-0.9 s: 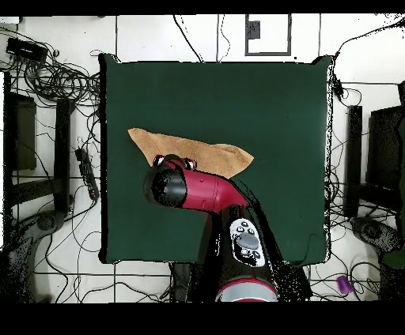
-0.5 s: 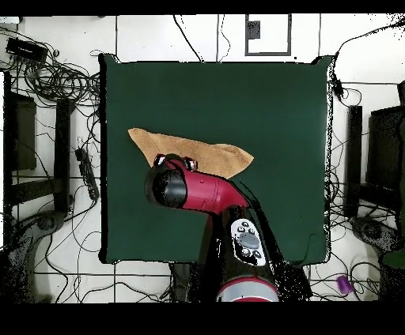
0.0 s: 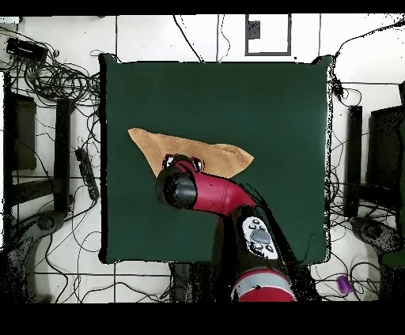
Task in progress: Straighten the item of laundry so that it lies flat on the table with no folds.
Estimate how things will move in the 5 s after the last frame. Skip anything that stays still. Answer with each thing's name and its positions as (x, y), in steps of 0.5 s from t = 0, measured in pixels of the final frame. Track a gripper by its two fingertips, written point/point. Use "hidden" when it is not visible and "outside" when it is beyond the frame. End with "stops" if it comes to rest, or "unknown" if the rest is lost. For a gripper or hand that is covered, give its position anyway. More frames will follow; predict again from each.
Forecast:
gripper: (181, 155)/(193, 157) (185, 159)/(197, 161) (183, 166)/(195, 167) (180, 172)/(192, 173) (177, 174)/(189, 175) (173, 177)/(185, 178) (171, 178)/(183, 179) (173, 181)/(184, 182) (173, 181)/(185, 182) (176, 180)/(182, 181) (179, 180)/(179, 180)

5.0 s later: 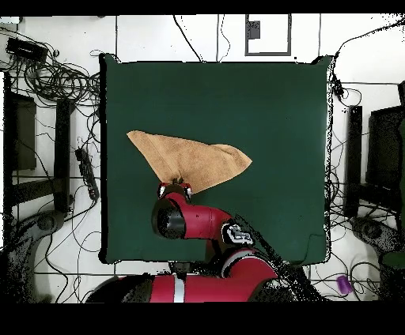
tan towel: (185, 164) (185, 164) (185, 164) (184, 163) (184, 161) (185, 158) (188, 155) (189, 153) (191, 153) (191, 150) (190, 148)
gripper: (179, 180)/(179, 180) (179, 180)/(179, 180) (177, 182)/(177, 182) (174, 182)/(174, 182) (175, 174)/(175, 174) (181, 166)/(181, 166) (195, 154)/(195, 154) (206, 145)/(206, 145) (208, 142)/(208, 142) (206, 141)/(206, 141) (204, 139)/(204, 139)

